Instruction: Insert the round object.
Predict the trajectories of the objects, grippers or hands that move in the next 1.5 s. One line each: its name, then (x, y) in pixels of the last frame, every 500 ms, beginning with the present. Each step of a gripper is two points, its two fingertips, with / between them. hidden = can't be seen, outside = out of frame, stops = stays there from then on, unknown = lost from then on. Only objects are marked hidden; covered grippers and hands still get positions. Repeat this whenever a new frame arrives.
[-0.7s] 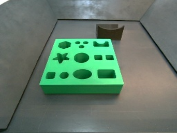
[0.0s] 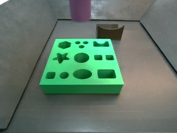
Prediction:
purple cylinder: (80, 0) (82, 18) (82, 31) (81, 44)
robot gripper: outside (70, 20)/(93, 20) (71, 31)/(92, 31) (72, 42)/(91, 42)

